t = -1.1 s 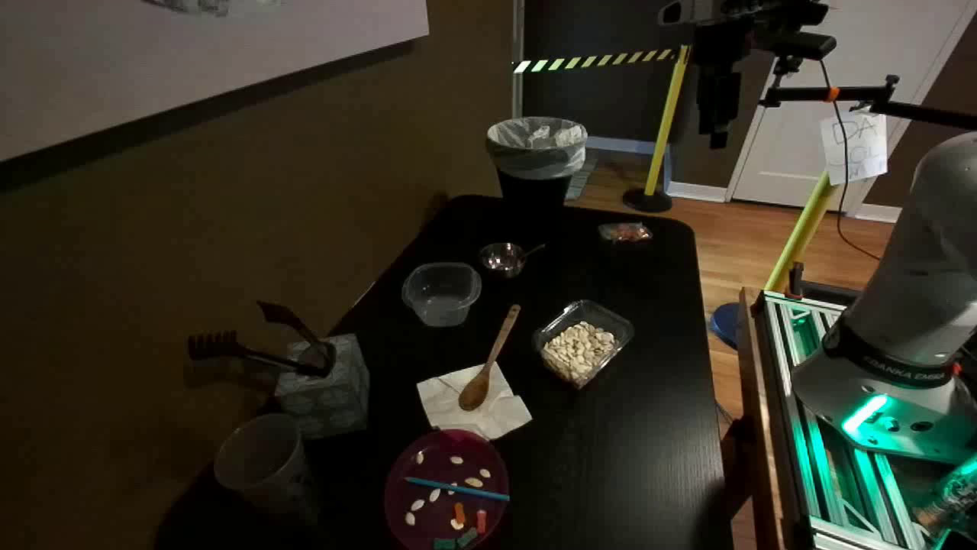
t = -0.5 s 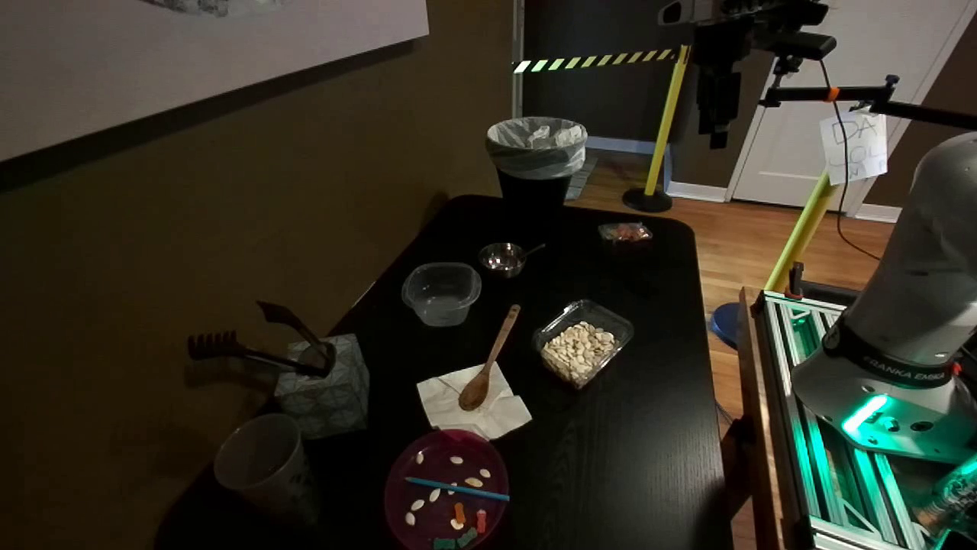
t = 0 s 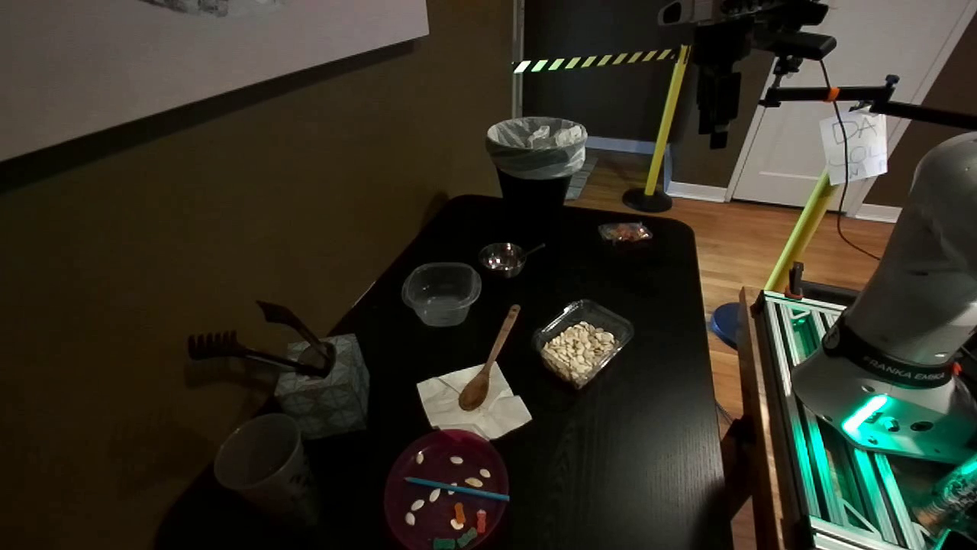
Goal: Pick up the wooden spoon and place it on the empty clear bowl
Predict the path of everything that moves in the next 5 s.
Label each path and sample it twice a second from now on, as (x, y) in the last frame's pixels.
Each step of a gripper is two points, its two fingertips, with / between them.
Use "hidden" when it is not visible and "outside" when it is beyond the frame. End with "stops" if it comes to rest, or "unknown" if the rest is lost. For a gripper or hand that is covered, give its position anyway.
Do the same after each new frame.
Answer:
gripper: (706, 133)/(718, 147) (671, 121)/(679, 141) (625, 172)/(640, 202) (618, 181)/(637, 211) (556, 228)/(585, 254) (515, 303)/(551, 320) (508, 313)/(544, 327) (480, 343)/(523, 351) (467, 344)/(508, 348) stops

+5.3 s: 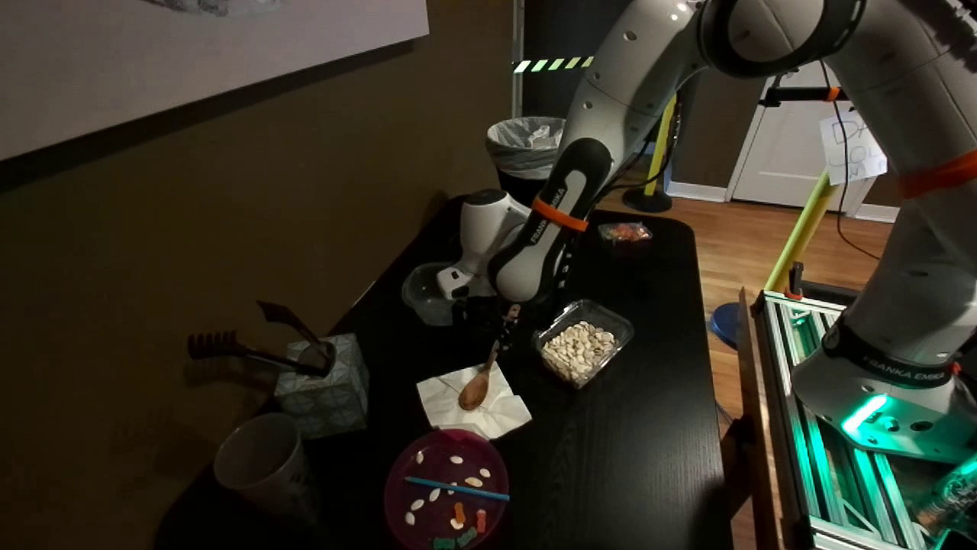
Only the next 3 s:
wooden spoon: (488, 362) (476, 361) (462, 354) (441, 322) (424, 292) (426, 261) (434, 267)
gripper: (471, 344)/(501, 354) (482, 348)/(490, 351) (468, 348)/(476, 351) (458, 304)/(466, 308) (442, 284)/(449, 289) (438, 251)/(444, 257) (442, 259)/(446, 265)

